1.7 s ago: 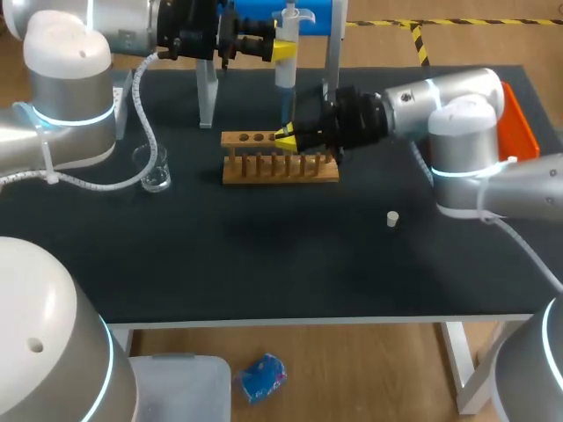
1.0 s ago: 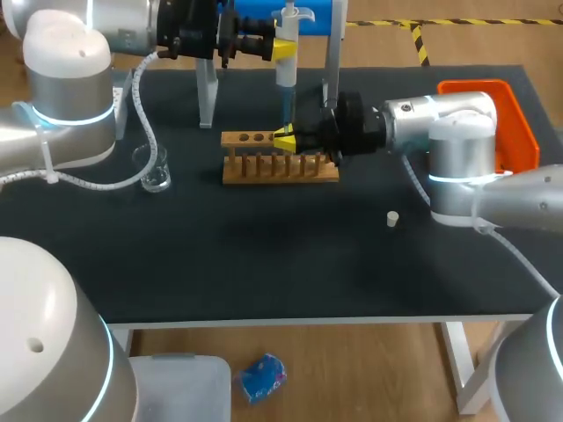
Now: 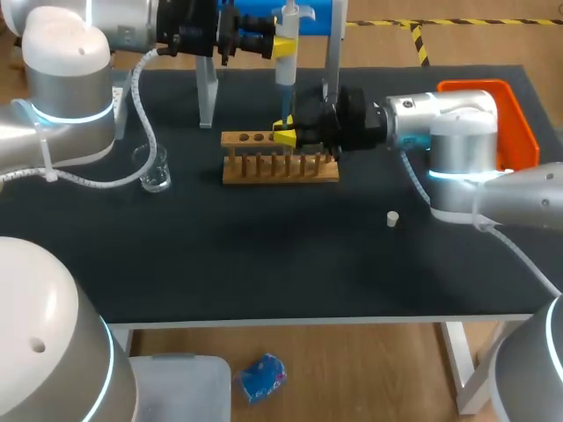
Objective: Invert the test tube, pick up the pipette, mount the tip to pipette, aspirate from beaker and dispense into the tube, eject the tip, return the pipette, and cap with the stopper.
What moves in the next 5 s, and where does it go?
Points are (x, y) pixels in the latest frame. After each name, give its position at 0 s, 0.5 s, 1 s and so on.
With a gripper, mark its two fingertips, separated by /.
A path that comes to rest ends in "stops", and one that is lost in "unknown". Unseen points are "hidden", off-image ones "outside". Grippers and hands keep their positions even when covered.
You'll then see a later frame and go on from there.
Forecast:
white and blue pipette: (287, 53) (286, 54) (286, 56) (274, 57) (246, 58) (217, 58) (198, 57) (171, 55) (143, 62) (135, 71) (134, 73)
translucent blue pipette tip: (285, 131) (285, 134) (284, 137) (273, 139) (246, 139) (218, 140) (201, 136) (178, 133) (155, 137) (150, 144) (149, 146)
robot's left gripper: (297, 33)/(297, 43) (296, 37)/(296, 47) (296, 37)/(296, 47) (296, 37)/(296, 47) (285, 35)/(285, 44) (224, 39)/(225, 47) (218, 39)/(220, 48) (173, 34)/(173, 42) (147, 43)/(148, 52) (139, 51)/(140, 60) (138, 53)/(139, 61)
robot's right gripper: (271, 135)/(270, 131) (276, 148)/(270, 118) (289, 160)/(282, 126) (307, 176)/(301, 143) stops

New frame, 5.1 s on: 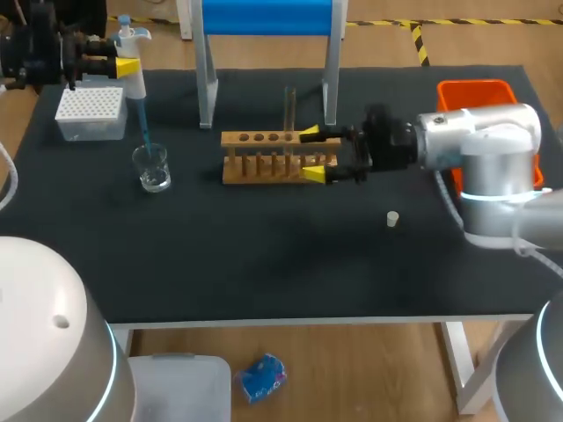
white and blue pipette: (134, 73) (134, 73) (134, 73) (134, 73) (134, 73) (134, 73) (134, 73) (135, 79) (136, 91) (133, 95) (134, 98)
translucent blue pipette tip: (149, 146) (149, 146) (149, 146) (149, 146) (149, 146) (149, 146) (149, 146) (151, 151) (154, 159) (153, 162) (153, 164)
robot's left gripper: (138, 53)/(139, 61) (138, 53)/(139, 61) (138, 53)/(139, 61) (137, 52)/(139, 61) (138, 53)/(139, 61) (138, 53)/(139, 61) (138, 53)/(139, 61) (140, 57)/(142, 65) (140, 70)/(141, 78) (136, 76)/(138, 84) (135, 78)/(137, 86)
robot's right gripper: (299, 171)/(295, 140) (252, 183)/(253, 151) (236, 182)/(236, 152) (228, 190)/(231, 157) (206, 191)/(211, 158) (187, 188)/(194, 156) (178, 187)/(187, 156) stops

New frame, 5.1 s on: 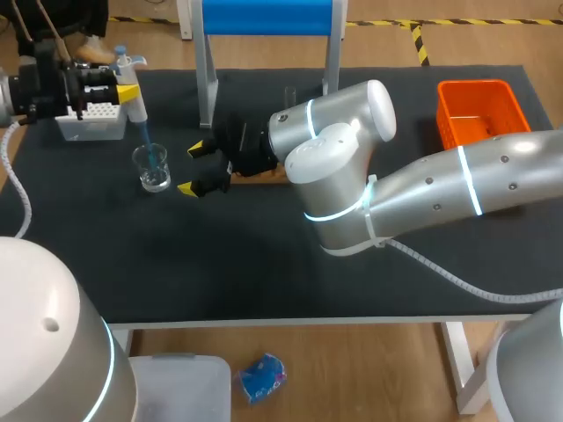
robot's right gripper: (178, 189)/(186, 157) (178, 189)/(186, 157) (178, 189)/(186, 157) (175, 184)/(184, 152) (168, 159)/(176, 122) (185, 101)/(190, 62) (195, 73)/(193, 35) (188, 65)/(184, 29) (153, 41)/(150, 20) (121, 36)/(121, 35) (113, 44)/(113, 44)

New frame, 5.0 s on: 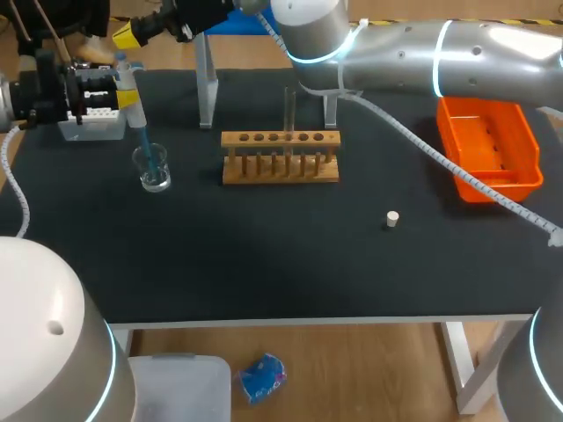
robot's right gripper: (113, 44)/(113, 44) (112, 50)/(112, 50) (115, 54)/(115, 54) (114, 58)/(114, 58) (117, 66)/(117, 66) (113, 57)/(113, 57) (119, 43)/(116, 28) (194, 39)/(188, 6) (305, 76)/(299, 43) (345, 123)/(340, 88) (346, 130)/(343, 96)

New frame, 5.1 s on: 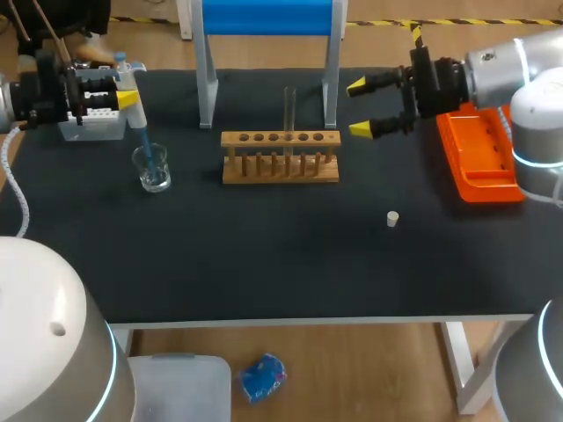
white and blue pipette: (134, 104) (134, 104) (134, 104) (134, 104) (129, 91) (121, 64) (139, 42) (163, 20) (189, 2) (218, 1) (245, 0)
translucent blue pipette tip: (153, 169) (153, 169) (153, 169) (153, 169) (149, 160) (140, 141) (154, 118) (173, 95) (194, 73) (221, 53) (246, 39)
robot's left gripper: (135, 85)/(137, 92) (135, 85)/(137, 92) (135, 85)/(137, 92) (135, 85)/(137, 92) (128, 72)/(130, 80) (123, 42)/(124, 50) (123, 32)/(125, 40) outside/(135, 9) outside outside outside
robot's right gripper: (347, 129)/(345, 95) (344, 119)/(341, 87) (337, 114)/(334, 82) stops

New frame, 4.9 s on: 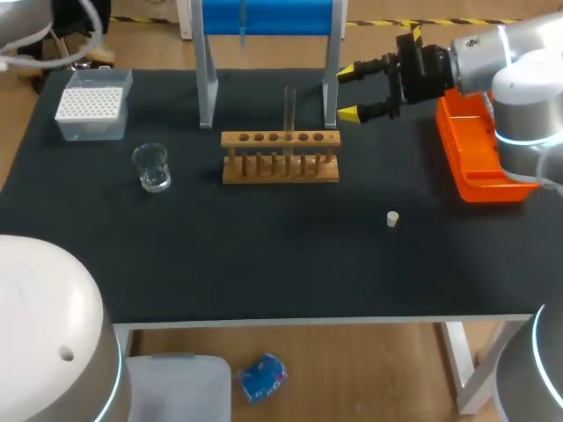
white and blue pipette: (242, 0) (259, 0) (276, 0) (289, 0) (294, 0) (294, 0) (292, 0) (290, 0) (290, 2) (290, 5) (291, 7)
translucent blue pipette tip: (243, 38) (258, 42) (273, 46) (284, 54) (291, 69) (292, 78) (290, 81) (288, 82) (288, 85) (289, 88) (290, 92)

